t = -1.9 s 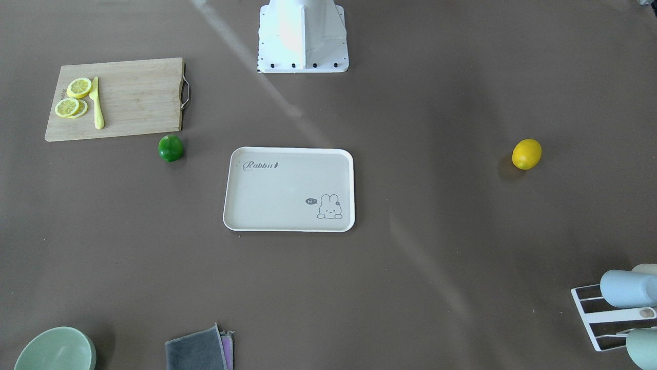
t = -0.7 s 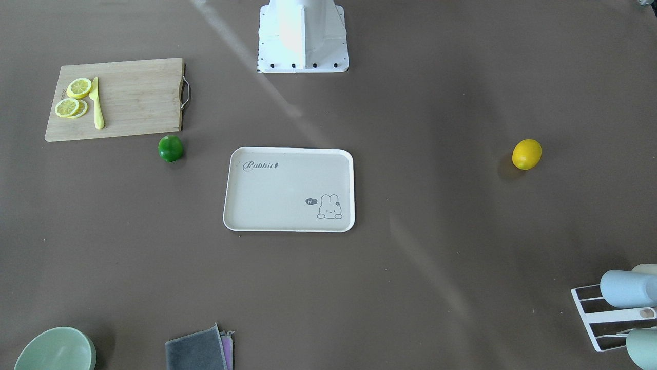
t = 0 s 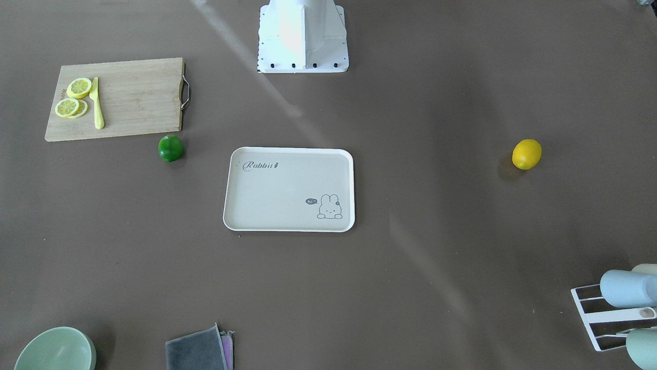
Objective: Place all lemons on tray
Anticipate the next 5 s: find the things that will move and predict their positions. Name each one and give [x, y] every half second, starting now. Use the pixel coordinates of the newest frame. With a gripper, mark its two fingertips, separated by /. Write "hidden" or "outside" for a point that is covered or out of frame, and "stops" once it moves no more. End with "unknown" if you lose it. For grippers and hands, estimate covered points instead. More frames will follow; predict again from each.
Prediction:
robot's left gripper: outside outside outside outside outside outside/[624, 142] [604, 158]/[568, 143] [556, 164]/[522, 146] [543, 168]/[511, 150] stops
robot's right gripper: outside outside outside outside outside outside outside outside [21, 172]/outside [40, 171]/[1, 176] [47, 169]/[8, 175]

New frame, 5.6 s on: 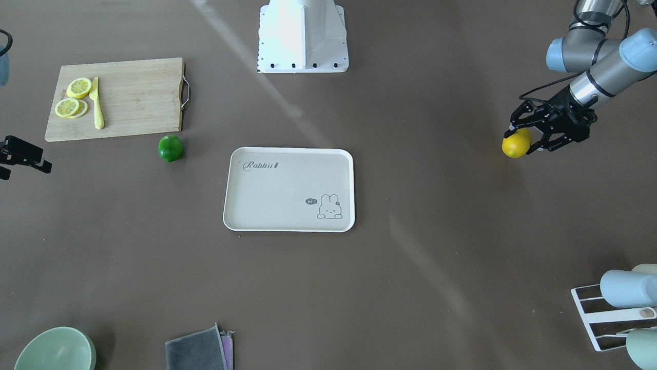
yellow lemon: [516, 143] [508, 148] [466, 162] [420, 176] [386, 183] [370, 179] [355, 175] [336, 176] [322, 177] stops
green lime: [170, 148] [170, 148] [170, 148] [170, 148] [170, 148] [169, 147] [167, 147] [183, 152] [203, 159] [234, 171] [264, 184]
robot's left gripper: [525, 153]/[505, 139] [517, 156]/[496, 142] [497, 181]/[474, 169] [435, 193]/[409, 184] [396, 190]/[369, 182] [381, 187]/[354, 179] [365, 181]/[339, 174] [347, 181]/[323, 176] [338, 180]/[305, 174] [350, 187]/[314, 180] [392, 190]/[354, 182]
robot's right gripper: [49, 169]/[10, 175] [71, 172]/[31, 181] [134, 169]/[96, 179] [179, 154]/[144, 163] [188, 148]/[154, 157] [182, 149]/[152, 155] [179, 147]/[159, 152] [188, 146]/[168, 152] [218, 161]/[198, 167] [263, 181]/[242, 187] [281, 184]/[254, 190]

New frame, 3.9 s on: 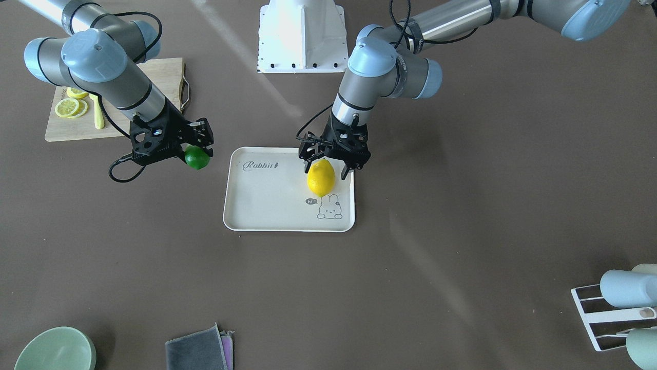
green lime: [196, 156] [227, 169] [258, 181] [273, 187] stops
robot's left gripper: [337, 180]/[310, 175] [344, 186]/[308, 179] [381, 189]/[343, 180] [442, 206]/[401, 194] [536, 209]/[490, 193] [611, 185]/[564, 175] outside/[636, 142] outside outside stops
robot's right gripper: [210, 156]/[190, 162] [255, 178]/[234, 183] [277, 186]/[254, 191] [281, 182]/[246, 189] [222, 198]/[181, 209] [91, 213]/[46, 230] outside outside outside outside outside

